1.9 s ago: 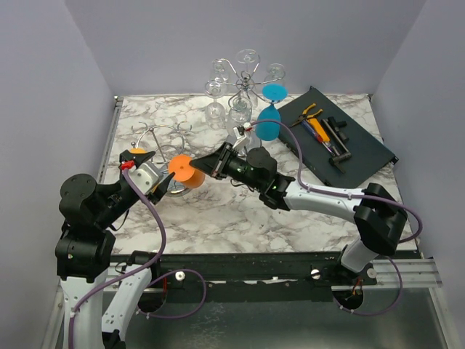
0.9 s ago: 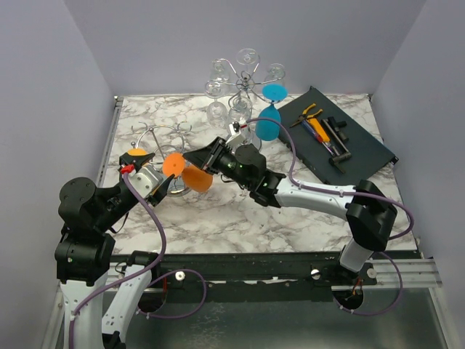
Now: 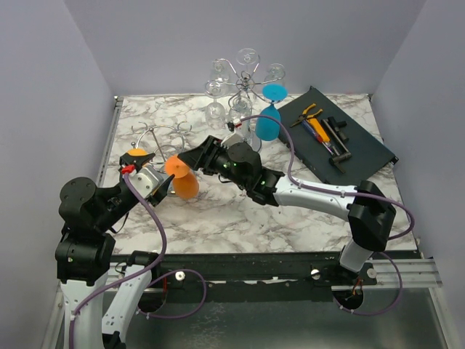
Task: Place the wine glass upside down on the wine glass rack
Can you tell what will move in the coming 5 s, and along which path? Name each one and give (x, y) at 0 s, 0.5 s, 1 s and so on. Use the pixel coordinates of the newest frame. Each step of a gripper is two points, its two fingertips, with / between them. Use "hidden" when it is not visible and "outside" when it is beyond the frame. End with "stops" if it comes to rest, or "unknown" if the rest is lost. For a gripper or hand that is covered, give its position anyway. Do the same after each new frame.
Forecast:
orange wine glass: (183, 179) (189, 181) (188, 180) (188, 180) (187, 179) (188, 180) (189, 180) (193, 181) (207, 195) (211, 200) (207, 202)
chrome spiral glass rack: (166, 159) (166, 159) (166, 159) (166, 159) (166, 159) (166, 159) (166, 158) (168, 158) (169, 156) (172, 145) (176, 137)
yellow wine glass: (142, 174) (142, 174) (142, 174) (142, 174) (142, 174) (142, 174) (143, 174) (144, 172) (145, 168) (147, 154) (150, 147)
robot's left gripper: (157, 154)/(175, 173) (157, 152)/(175, 171) (153, 138)/(174, 153) (141, 121)/(169, 132) (144, 118)/(167, 124) (152, 136)/(171, 138) (157, 132)/(172, 133) (160, 130)/(162, 131) (161, 123)/(163, 124) (166, 110)/(168, 111) (168, 103)/(171, 104)
robot's right gripper: (179, 155)/(189, 158) (183, 152)/(201, 155) (193, 162)/(217, 158) (241, 141)/(268, 132) (286, 134)/(314, 132) (285, 137)/(314, 135) (282, 142)/(308, 141) (284, 145)/(309, 144) (287, 147)/(311, 146) (289, 149)/(313, 149) (288, 150)/(313, 150)

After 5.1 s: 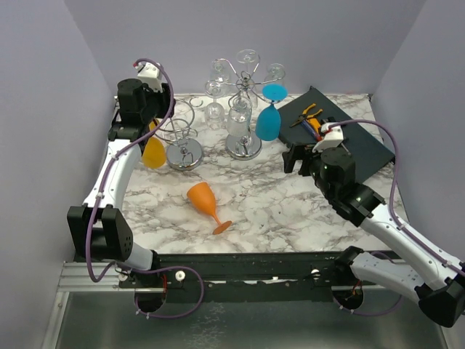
orange wine glass: (206, 203) (204, 204) (203, 204) (205, 204) (206, 204) (209, 206) (205, 232) (203, 233) (212, 205) (211, 188) (170, 126)
robot's left gripper: (163, 98)/(174, 100) (150, 83)/(176, 89) (192, 166)/(203, 188) (213, 195)/(207, 219) (220, 216)/(208, 226) (234, 224)/(222, 232) (241, 233)/(235, 236) (239, 223)/(236, 224) (239, 200)/(237, 201) (219, 184)/(219, 184) (165, 125)/(165, 125)
robot's right gripper: (285, 152)/(311, 151) (266, 167)/(291, 161) (250, 201)/(272, 190) (246, 223)/(267, 212) (255, 218)/(277, 211) (258, 216)/(280, 210) (261, 216)/(282, 211) (262, 216)/(284, 212) (262, 215)/(284, 210) (258, 212)/(280, 205) (258, 208)/(280, 201)

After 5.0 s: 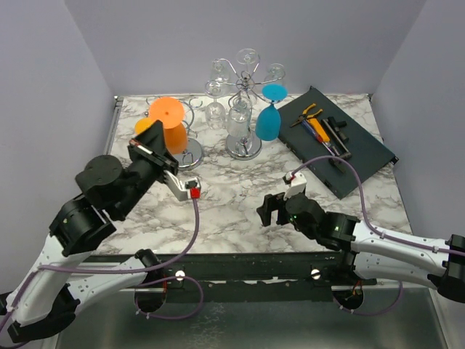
orange wine glass: (170, 126) (171, 75) (130, 43) (130, 61) (143, 82) (151, 95) (153, 106) (154, 109) (155, 112) (156, 115) (156, 119)
robot's left gripper: (164, 124)/(164, 124) (157, 74)/(157, 74) (108, 27)/(108, 27) (105, 48)/(105, 48) (127, 67)/(127, 67) (142, 79)/(142, 79) (145, 90)/(145, 90) (148, 92)/(148, 92) (145, 94)/(145, 94) (145, 94)/(145, 94) (146, 102)/(146, 102)

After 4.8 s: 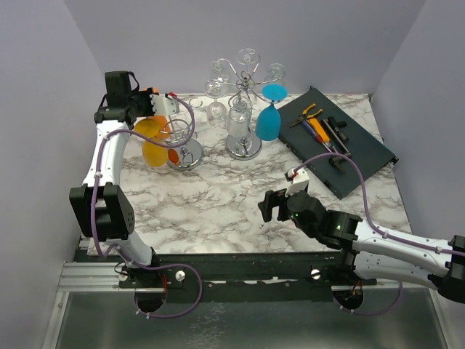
robot's left gripper: (145, 99)/(145, 99) (145, 99)/(146, 104) (142, 89)/(146, 109) (138, 78)/(142, 103) (108, 36)/(127, 65) (98, 115)/(131, 121) (140, 178)/(165, 181) (150, 174)/(173, 176) (151, 166)/(173, 166) (152, 168)/(175, 167) (148, 162)/(171, 160)
robot's right gripper: (259, 202)/(282, 196) (259, 203)/(283, 197) (260, 203)/(283, 196) (260, 203)/(283, 196) (259, 201)/(284, 194) (275, 172)/(298, 171) (309, 156)/(331, 164) (335, 163)/(358, 174) (340, 160)/(363, 170) (333, 160)/(356, 166) (330, 159)/(354, 164)

